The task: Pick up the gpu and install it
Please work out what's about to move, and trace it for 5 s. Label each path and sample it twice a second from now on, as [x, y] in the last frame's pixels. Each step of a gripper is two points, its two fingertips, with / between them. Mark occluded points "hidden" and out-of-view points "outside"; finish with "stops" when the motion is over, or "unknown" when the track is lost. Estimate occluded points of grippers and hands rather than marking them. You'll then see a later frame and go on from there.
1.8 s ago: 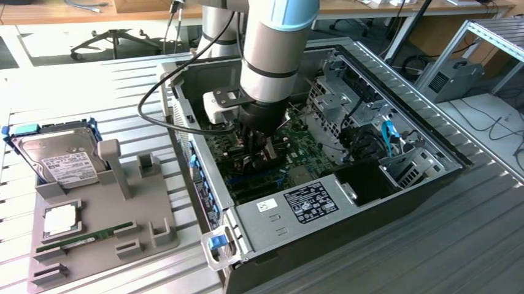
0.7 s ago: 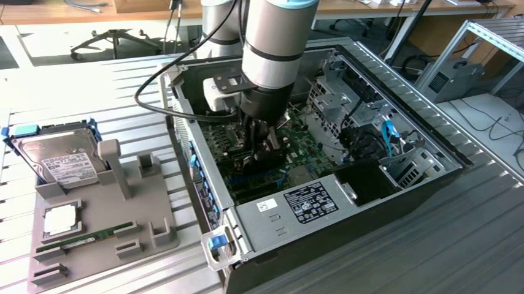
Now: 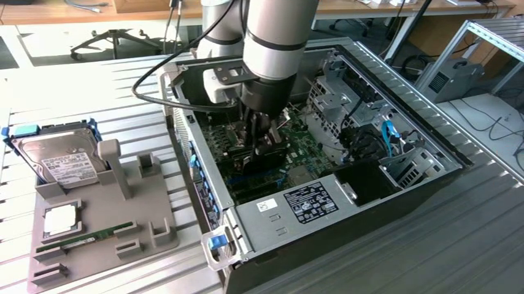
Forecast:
gripper: [250, 145]/[256, 158] [251, 141]/[257, 153] [251, 137]/[258, 150] [257, 138]/[262, 147] [265, 140]/[266, 141] [275, 138]/[276, 138] [282, 136]/[283, 136] [282, 136]/[283, 136] [282, 136]/[283, 136] [282, 136]/[283, 136] [278, 138]/[278, 138]

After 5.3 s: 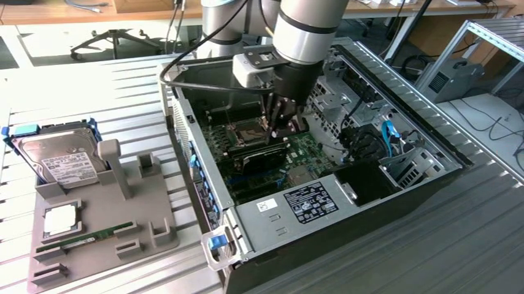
gripper: [272, 140]/[273, 140] [262, 143]/[262, 143] [253, 147]/[253, 147] [245, 147]/[245, 148] [241, 150]/[241, 150] [236, 155]/[236, 155] [232, 157]/[232, 158] stops

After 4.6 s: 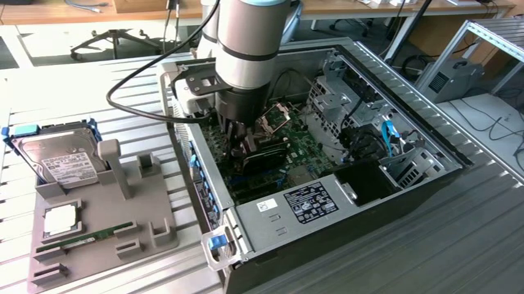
gripper: [231, 159]/[231, 160] [231, 160]/[231, 161] [231, 161]/[231, 161] [231, 162]/[231, 162] [231, 162]/[231, 162] [231, 162]/[232, 163] [231, 162]/[232, 163] [232, 159]/[232, 159] [235, 156]/[235, 156] [246, 153]/[246, 153] [255, 151]/[256, 151]

